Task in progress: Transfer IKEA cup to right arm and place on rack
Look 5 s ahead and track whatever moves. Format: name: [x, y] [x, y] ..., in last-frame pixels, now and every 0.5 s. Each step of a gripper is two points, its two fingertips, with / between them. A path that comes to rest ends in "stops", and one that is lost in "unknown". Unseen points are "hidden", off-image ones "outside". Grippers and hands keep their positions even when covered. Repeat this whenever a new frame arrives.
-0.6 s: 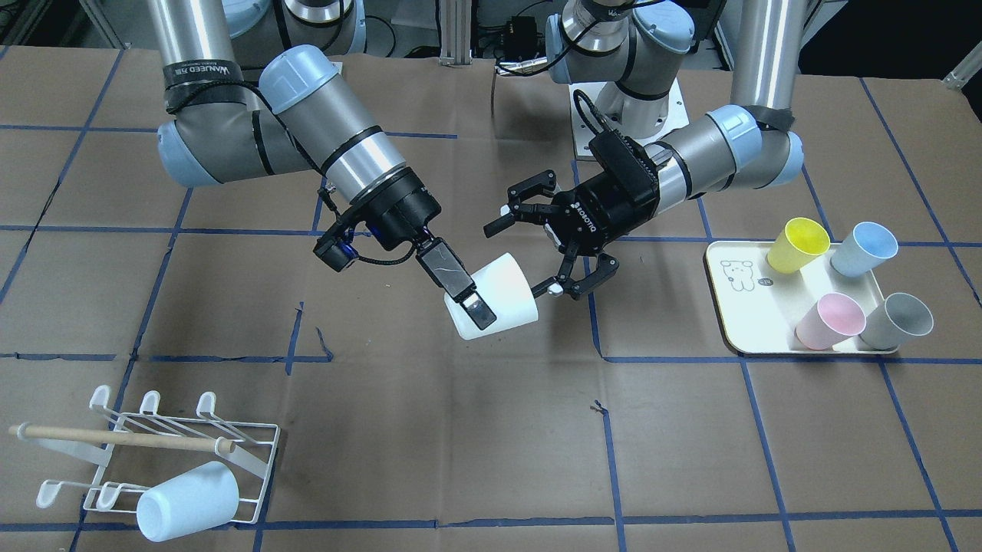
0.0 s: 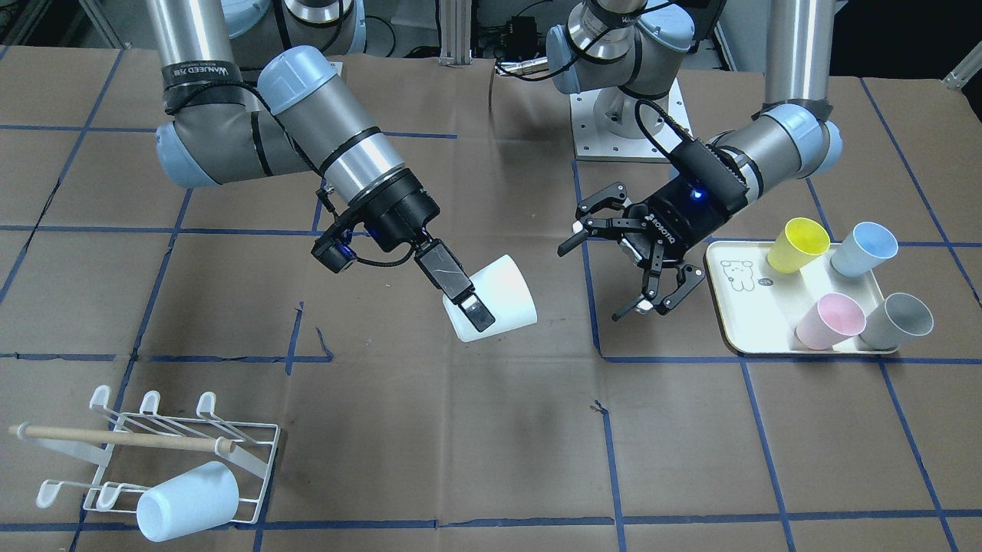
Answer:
white cup: [493, 297] [408, 332] [324, 367] [226, 408] [113, 454] [22, 493] [24, 496] [25, 499] [40, 499] [62, 499] [75, 498]
robot's left gripper: [614, 318]/[563, 259] [694, 393]/[625, 341] [717, 439]/[640, 418] [693, 327]/[622, 323] [704, 244]/[632, 243] [697, 224]/[627, 223] [702, 226]/[631, 225] [708, 227]/[636, 226] stops
robot's right gripper: [483, 323]/[477, 315] [422, 360]/[418, 354] [300, 398]/[281, 402] [182, 420]/[140, 430] [58, 457]/outside [12, 512]/outside [6, 541]/outside [39, 522]/outside [62, 508]/outside [66, 501]/outside [48, 492]/outside

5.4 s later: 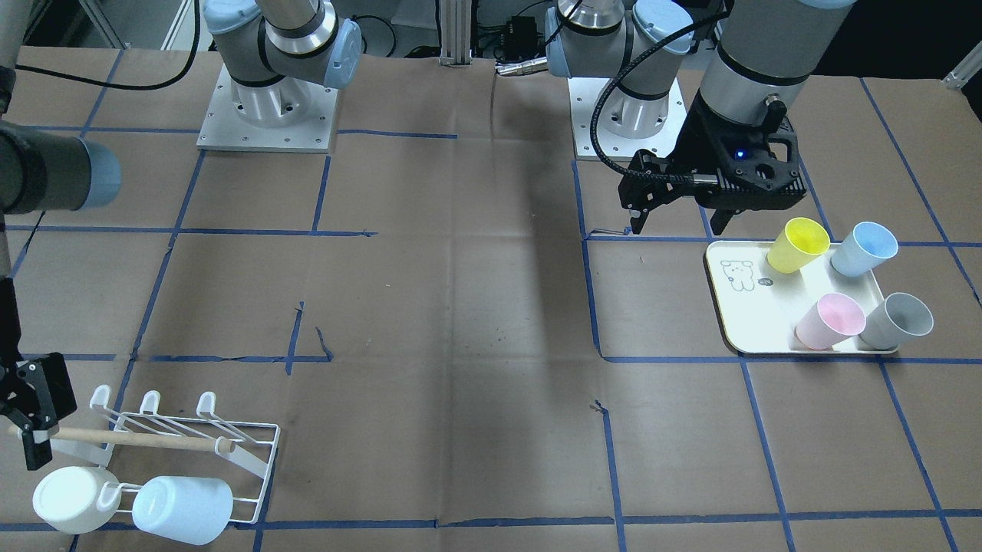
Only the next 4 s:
robot's right gripper: [36, 456]/outside [96, 368]/[8, 374] [200, 265]/[129, 273] [239, 203]/[167, 213] [262, 182]/[188, 179] [274, 202]/[202, 194] [276, 212]/[204, 204] [282, 216]/[209, 210] [282, 216]/[209, 210]

